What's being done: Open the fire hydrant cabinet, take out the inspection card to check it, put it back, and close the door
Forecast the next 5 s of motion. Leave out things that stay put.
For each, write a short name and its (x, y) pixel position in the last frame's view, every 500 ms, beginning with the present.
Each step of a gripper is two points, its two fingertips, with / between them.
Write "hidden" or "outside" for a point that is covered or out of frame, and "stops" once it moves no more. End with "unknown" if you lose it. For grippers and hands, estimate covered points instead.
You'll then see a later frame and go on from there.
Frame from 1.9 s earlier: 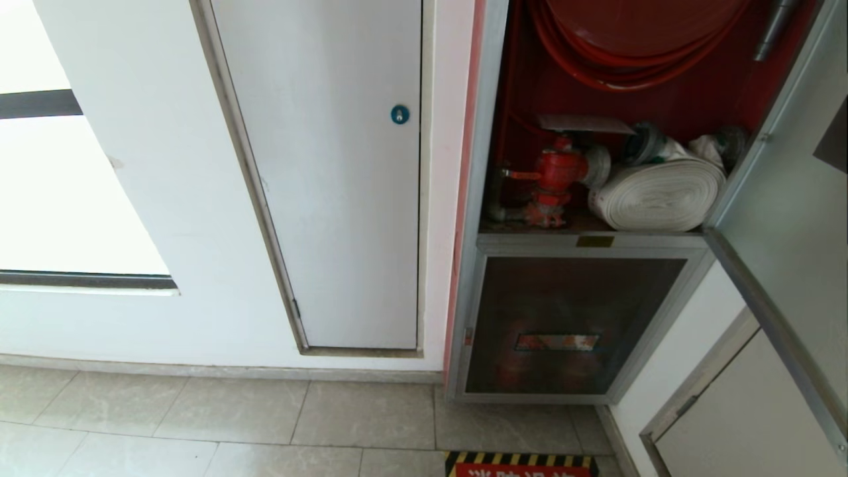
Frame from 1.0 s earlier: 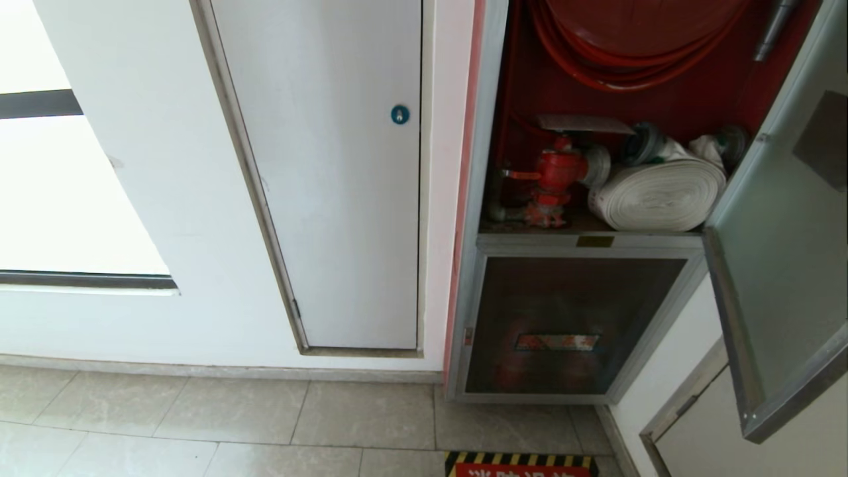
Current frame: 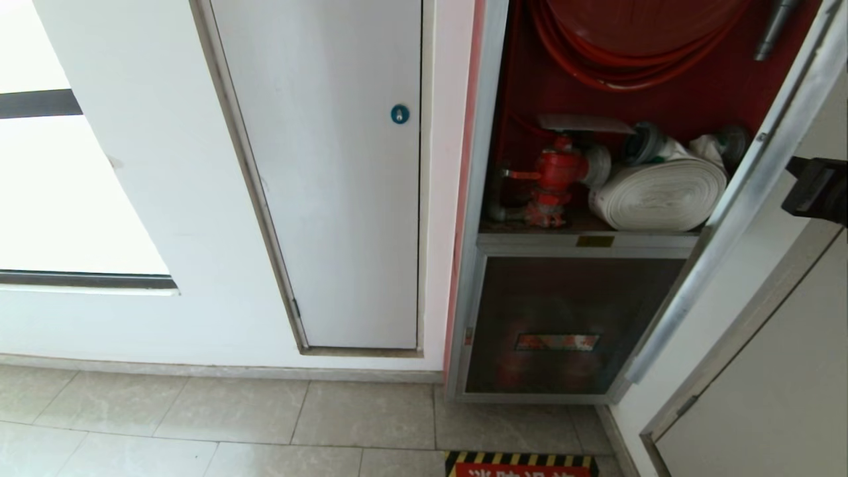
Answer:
frosted glass cabinet door: (747, 172) (693, 139) (662, 123) (654, 121) stops
robot's right gripper: (780, 166)/(782, 166) (659, 154)/(661, 154) (600, 145)/(602, 145) (591, 157)/(592, 157) (625, 167)/(626, 167) (735, 201)/(737, 201) outside outside outside outside outside

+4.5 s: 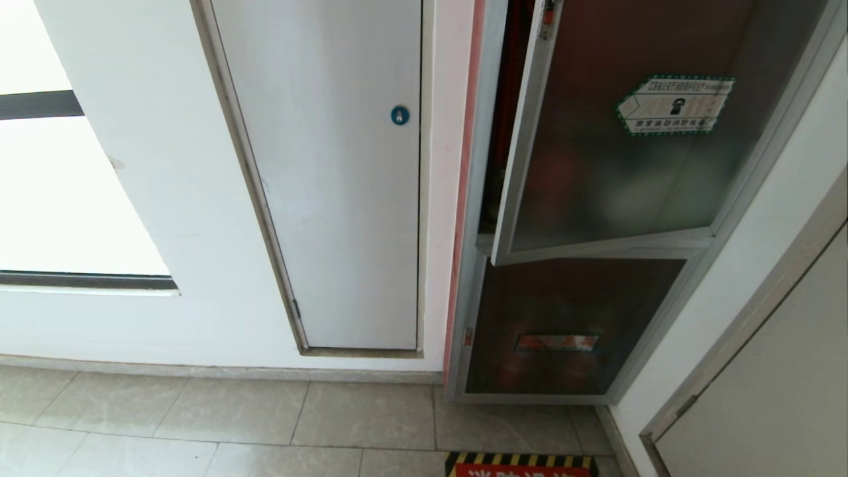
frosted glass cabinet door: (653, 121) (653, 121) (653, 121) (658, 125) (683, 146) (708, 166) (733, 202) (749, 242) (755, 258) stops

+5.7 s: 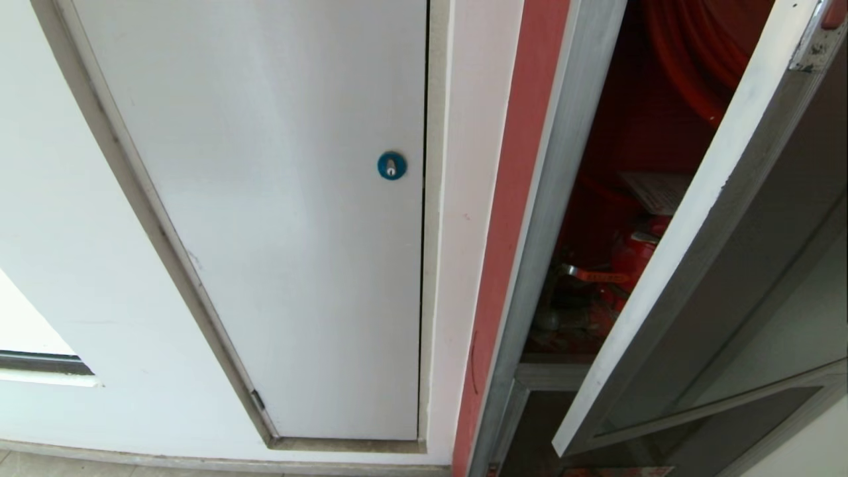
frosted glass cabinet door: (755, 258) (755, 258) (754, 258) (753, 257) (741, 239) (726, 216) (711, 193) (702, 186) stops
robot's right gripper: outside (784, 360)/(783, 359) (735, 335)/(735, 334) (698, 274)/(698, 273) (653, 246)/(654, 246) (614, 240)/(615, 240) (581, 235)/(582, 235) (569, 229)/(570, 229) (567, 227)/(568, 227) (575, 237)/(575, 237) (599, 202)/(600, 202)

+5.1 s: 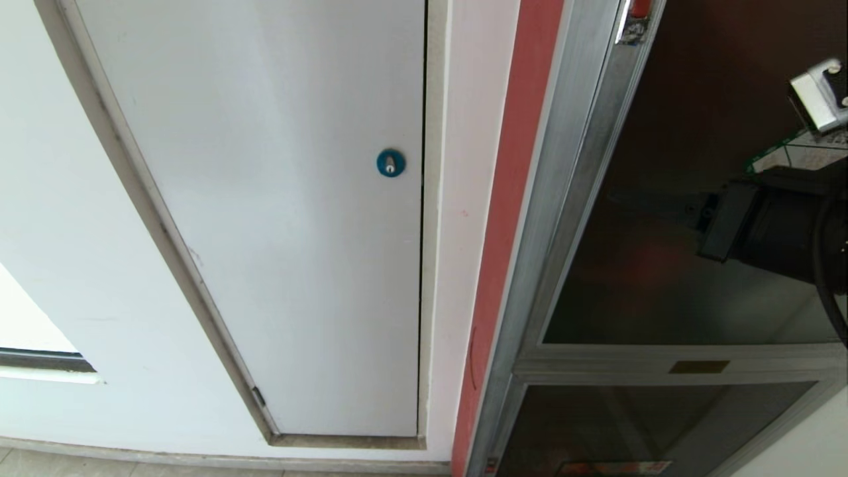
robot's right gripper: (603, 192)/(604, 192) (633, 107)/(634, 108) (657, 37)/(658, 38) outside outside outside outside outside outside outside outside

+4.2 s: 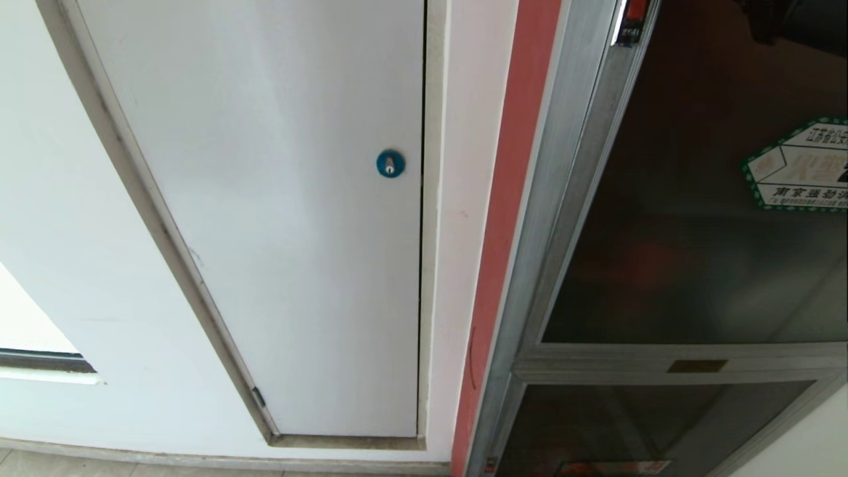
robot's right gripper: outside outside outside (625, 13)/(626, 13) (619, 23)/(620, 23) (633, 16)/(634, 17) outside outside outside outside outside

